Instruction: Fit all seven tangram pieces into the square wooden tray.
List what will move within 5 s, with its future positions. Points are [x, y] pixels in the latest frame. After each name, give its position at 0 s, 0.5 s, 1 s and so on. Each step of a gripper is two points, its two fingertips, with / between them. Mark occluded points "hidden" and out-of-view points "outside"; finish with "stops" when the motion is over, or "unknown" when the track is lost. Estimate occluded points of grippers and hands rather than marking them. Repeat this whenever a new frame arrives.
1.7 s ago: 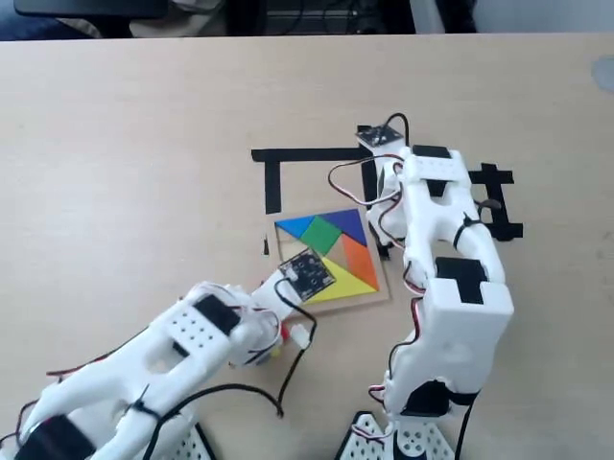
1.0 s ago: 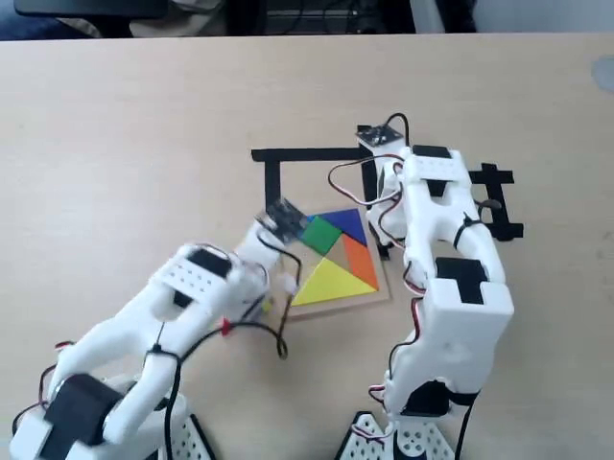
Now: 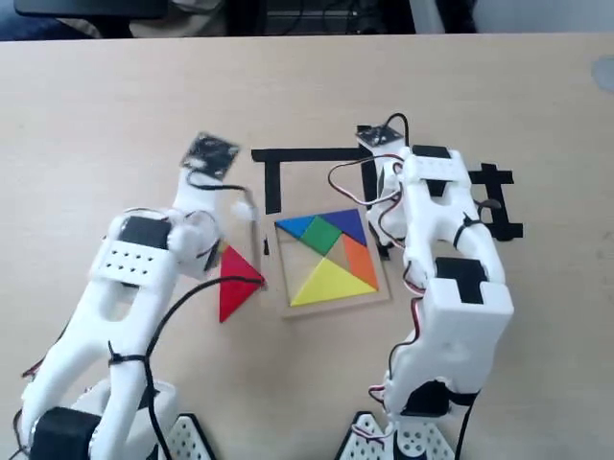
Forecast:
large red triangle piece: [238, 283] [240, 282] [252, 283] [250, 282] [263, 313] [263, 314] [263, 315] [263, 315] [263, 314] [262, 310] [261, 308]
left gripper: [221, 257]/[209, 250] [222, 283]/[213, 269] [240, 301]/[230, 283] [227, 291]/[220, 275] [257, 308]/[242, 289] [266, 323]/[245, 298] [274, 338]/[248, 306] [283, 354]/[250, 314] [287, 335]/[252, 296] [288, 331]/[252, 293] [287, 329]/[252, 291]

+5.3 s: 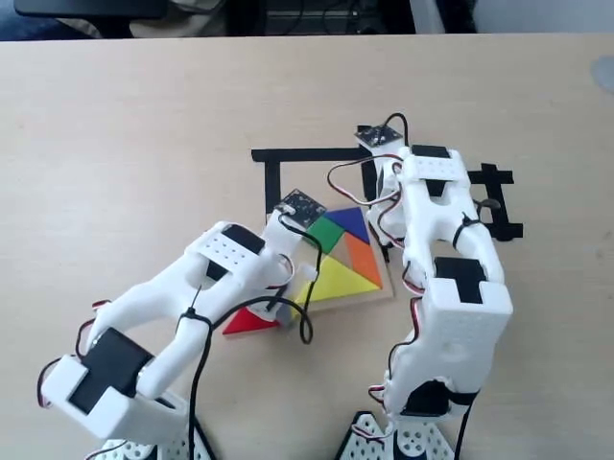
large red triangle piece: [261, 307] [239, 321] [241, 322] [242, 323] [244, 322] [248, 321] [250, 310] [225, 294] [223, 293] [223, 290] [224, 281]
left gripper: [287, 328]/[252, 289] [275, 295]/[250, 275] [261, 319]/[236, 297] [262, 338]/[230, 312] [270, 341]/[231, 313] [275, 340]/[235, 311] [275, 311]/[236, 290] [244, 279]/[211, 269] [242, 273]/[209, 267] [245, 275]/[212, 269] [247, 260]/[211, 251]

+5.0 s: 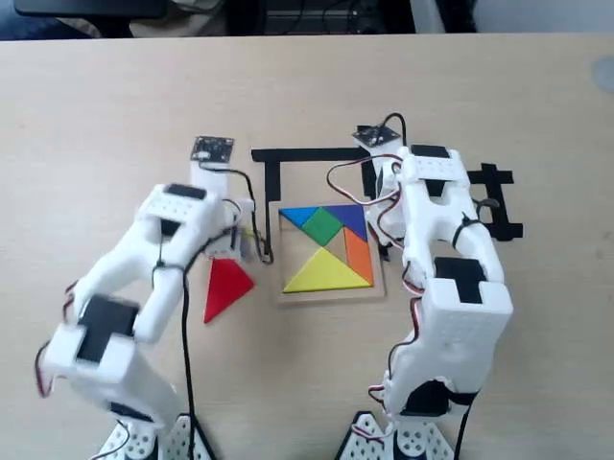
large red triangle piece: [224, 281] [224, 281] [224, 281] [224, 281] [224, 281] [227, 248] [228, 241] [238, 226] [234, 232] [229, 238] [232, 240]
left gripper: [247, 260]/[211, 251] [247, 257]/[211, 250] [249, 267]/[211, 260] [252, 278]/[212, 269] [254, 288]/[212, 279] [258, 259]/[206, 250] [258, 254]/[207, 243] [251, 235]/[223, 227] [247, 233]/[216, 225] [242, 232]/[210, 223] [251, 240]/[212, 230]

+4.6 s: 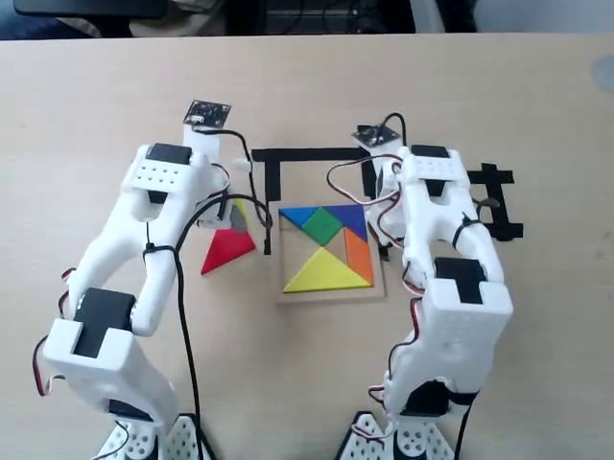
large red triangle piece: [228, 240] [233, 240] [237, 240] stops
left gripper: [241, 232]/[209, 222] [254, 242]/[213, 231] [267, 253]/[217, 241] [268, 255]/[219, 244] [265, 229]/[226, 223] [259, 200]/[228, 200] [240, 166]/[216, 176] [220, 150]/[208, 165] [203, 170]/[193, 187] [185, 190]/[178, 208] [202, 209]/[193, 230]

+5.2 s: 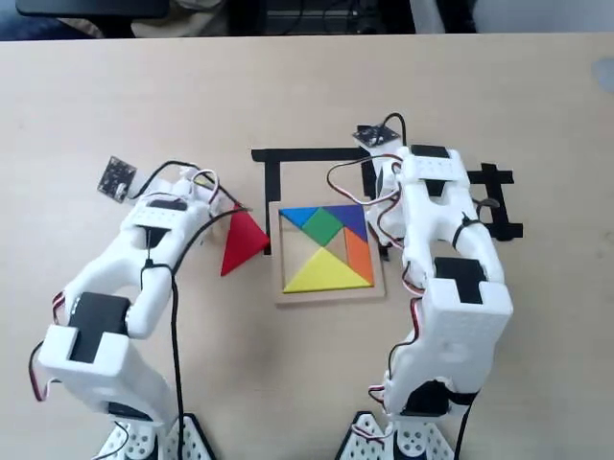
large red triangle piece: [242, 239] [245, 240] [250, 261] [250, 293] [249, 304] stops
left gripper: [208, 217]/[199, 239] [216, 227]/[202, 249] [240, 240]/[222, 261] [231, 238]/[210, 252] [248, 281]/[235, 284] [267, 290]/[249, 286] [253, 264]/[232, 262] [245, 268]/[224, 263] [217, 238]/[202, 232] [258, 302]/[238, 293] [266, 302]/[242, 289]

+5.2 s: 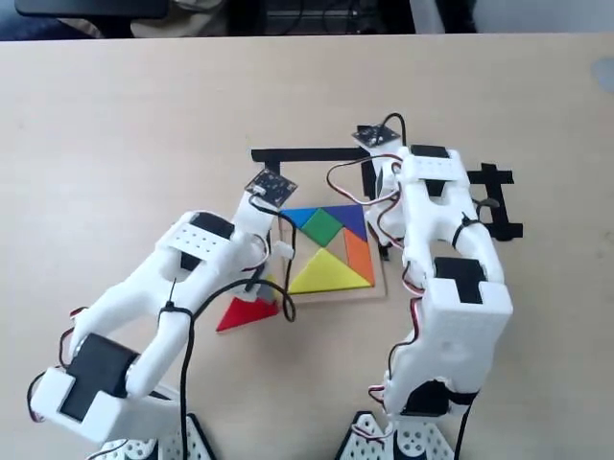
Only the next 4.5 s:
large red triangle piece: [251, 300] [246, 298] [240, 296] [238, 284] [239, 265] [240, 258] [240, 258] [239, 257] stops
left gripper: [270, 302]/[244, 287] [259, 300]/[236, 285] [249, 298]/[229, 282] [248, 284]/[226, 268] [252, 263]/[226, 247] [259, 257]/[227, 240] [266, 263]/[228, 242] [268, 264]/[225, 244] [268, 264]/[221, 246] [268, 264]/[217, 248]

